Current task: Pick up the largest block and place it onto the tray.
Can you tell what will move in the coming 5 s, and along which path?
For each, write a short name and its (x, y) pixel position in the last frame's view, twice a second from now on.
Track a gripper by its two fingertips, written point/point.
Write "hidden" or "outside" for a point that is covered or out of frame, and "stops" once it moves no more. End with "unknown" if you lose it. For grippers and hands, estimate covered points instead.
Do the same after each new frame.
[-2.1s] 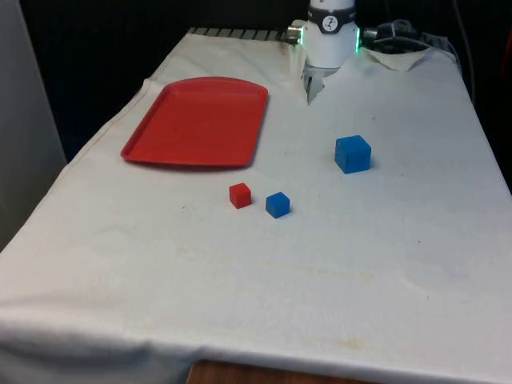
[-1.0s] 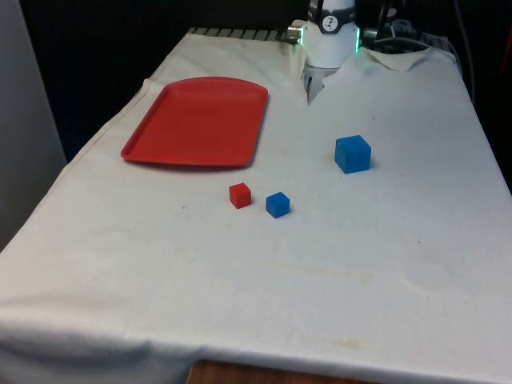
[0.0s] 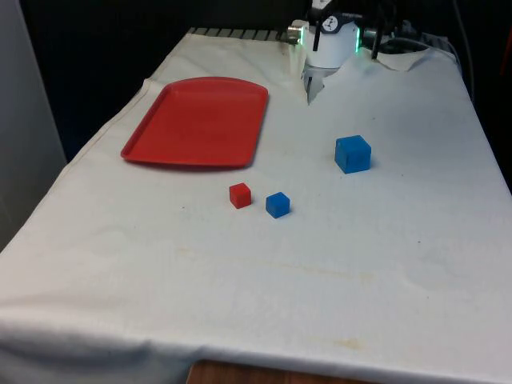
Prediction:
black robot gripper: (315, 50)/(374, 58) (318, 70)/(376, 77) (321, 85)/(377, 89) (322, 99)/(376, 102) (322, 112)/(374, 114) (323, 124)/(374, 126) (326, 134)/(375, 133) (327, 146)/(375, 142) (328, 151)/(374, 147) (335, 157)/(366, 152) (336, 156)/(364, 151)

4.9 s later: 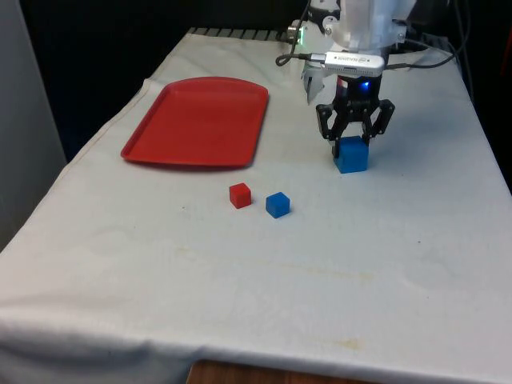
large blue block: (351, 154) (346, 146) (342, 134) (333, 122) (319, 114) (291, 114) (262, 113) (238, 109) (220, 107) (207, 109) (198, 114)
black robot gripper: (337, 158)/(365, 153) (331, 147)/(360, 143) (327, 137)/(357, 132) (317, 125)/(347, 120) (303, 118)/(332, 113) (276, 117)/(305, 114) (247, 116)/(277, 114) (224, 112)/(253, 111) (206, 109)/(234, 109) (193, 110)/(221, 110) (184, 114)/(211, 114)

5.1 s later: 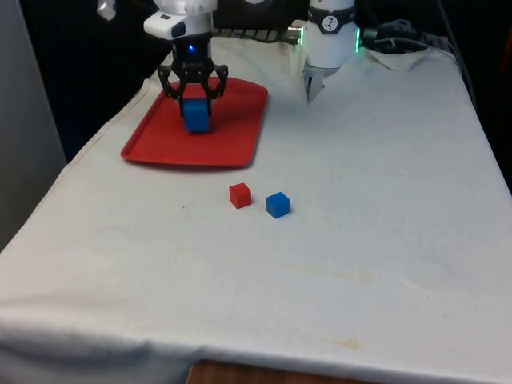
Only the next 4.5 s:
black robot gripper: (182, 115)/(210, 115) (182, 118)/(209, 119) (178, 117)/(213, 117) (175, 116)/(216, 115) (173, 114)/(218, 113) (170, 111)/(216, 111) (166, 105)/(213, 105) (166, 103)/(214, 104) stops

